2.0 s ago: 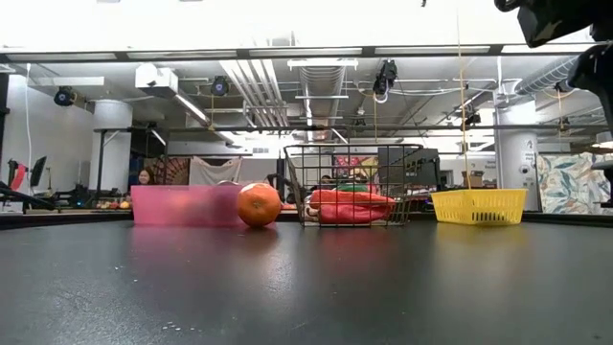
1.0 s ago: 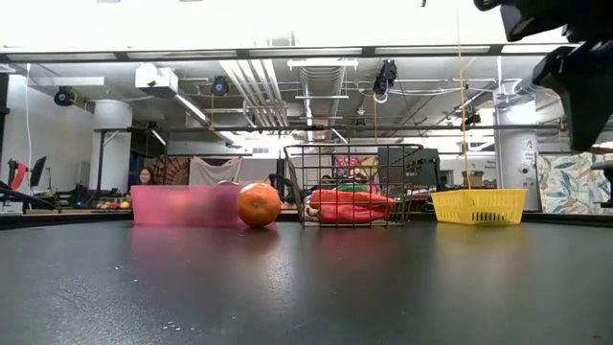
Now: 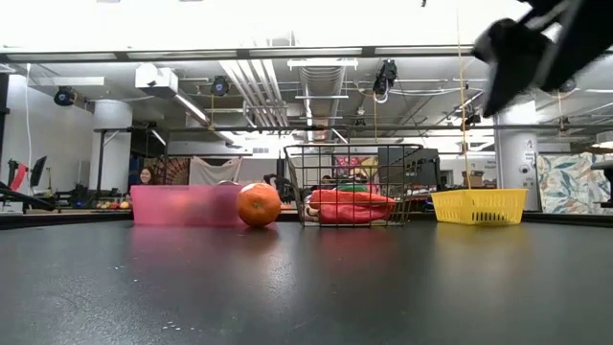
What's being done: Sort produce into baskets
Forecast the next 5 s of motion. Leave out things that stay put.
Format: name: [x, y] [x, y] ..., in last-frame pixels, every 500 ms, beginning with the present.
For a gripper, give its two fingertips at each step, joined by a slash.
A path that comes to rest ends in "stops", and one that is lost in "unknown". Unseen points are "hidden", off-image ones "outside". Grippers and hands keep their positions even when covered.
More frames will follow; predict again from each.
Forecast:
left gripper: outside outside outside outside outside outside outside outside [284, 8]/[278, 0] [248, 40]/[244, 0] [246, 54]/[250, 19]
right gripper: [486, 117]/[546, 91] [396, 44]/[436, 0] outside outside outside outside outside outside outside [340, 42]/[346, 47] [435, 133]/[448, 133]

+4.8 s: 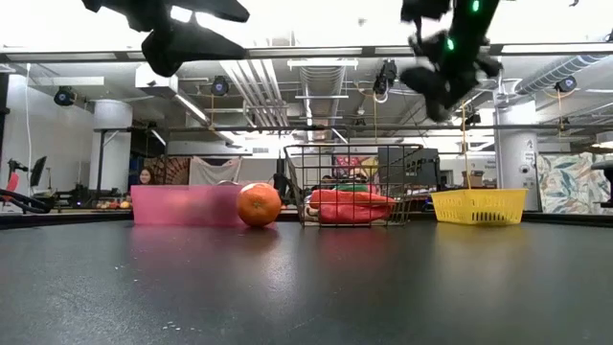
small green fruit: [439, 117] [452, 153] hidden hidden hidden hidden hidden hidden hidden hidden hidden
carrot: hidden hidden hidden hidden hidden hidden hidden hidden hidden [362, 26] [342, 105]
left gripper: [246, 54]/[249, 16] [245, 55]/[251, 22] [245, 56]/[252, 25] [245, 57]/[252, 26] [254, 44]/[258, 13] [264, 25]/[265, 0] [267, 15]/[267, 0] [269, 9]/[268, 0] outside outside outside
right gripper: [431, 118]/[443, 121] [441, 156]/[456, 152] [444, 169]/[462, 163] [456, 144]/[477, 146] outside outside outside outside outside [353, 15]/[363, 16] [333, 87]/[341, 89]

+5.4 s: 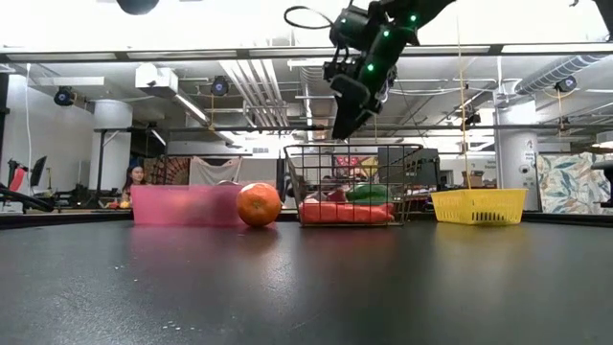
left gripper: outside outside [255, 110]/[266, 103] [250, 148]/[255, 142] [253, 157]/[256, 152] [256, 164]/[259, 159] [257, 172]/[261, 167] [258, 181]/[262, 177] [252, 172]/[255, 168] [243, 159]/[247, 153] [251, 166]/[253, 160]
right gripper: [333, 138]/[342, 140] [355, 83]/[365, 94] [376, 22]/[384, 42] [366, 54]/[377, 72] [363, 65]/[377, 83] [362, 65]/[377, 81] [362, 65]/[377, 80] [363, 66]/[377, 80] [365, 70]/[377, 84] [367, 74]/[376, 88] [369, 76]/[376, 90]

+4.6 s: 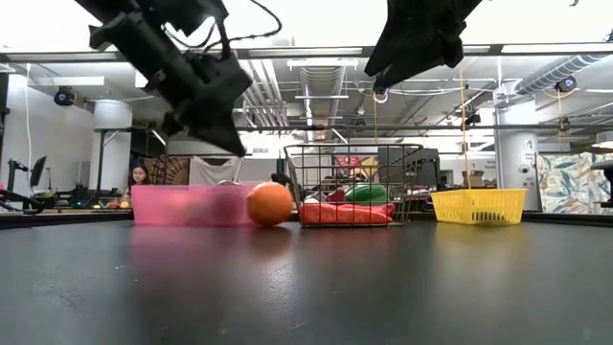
orange: [269, 204] [270, 204] [271, 204] [272, 204] [272, 204] [272, 204] [255, 179] [233, 148] [239, 153] [243, 180] [245, 205]
left gripper: [241, 156]/[245, 150] [253, 169]/[255, 162] [265, 181]/[264, 173] [277, 194]/[274, 185] [276, 201]/[275, 191] [275, 208]/[276, 197] [259, 181]/[260, 172] [239, 147]/[240, 140] [244, 150]/[244, 144] [249, 162]/[248, 156] [250, 159]/[251, 150]

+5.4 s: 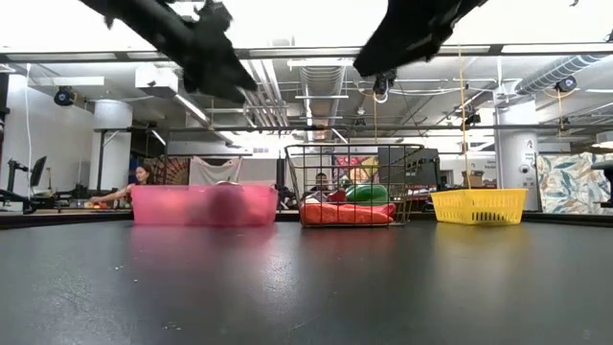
left gripper: [243, 103]/[257, 88] [185, 40]/[189, 8] [175, 62]/[170, 38] [159, 85]/[151, 62] [160, 110]/[158, 89] [159, 123]/[160, 102] stops
right gripper: [354, 65]/[362, 77] [380, 38]/[380, 56] [414, 29]/[410, 47] [463, 31]/[452, 50] [487, 33]/[473, 50] [501, 25]/[487, 39] [507, 4]/[492, 6] [506, 2]/[489, 25] [505, 4]/[486, 34] stops

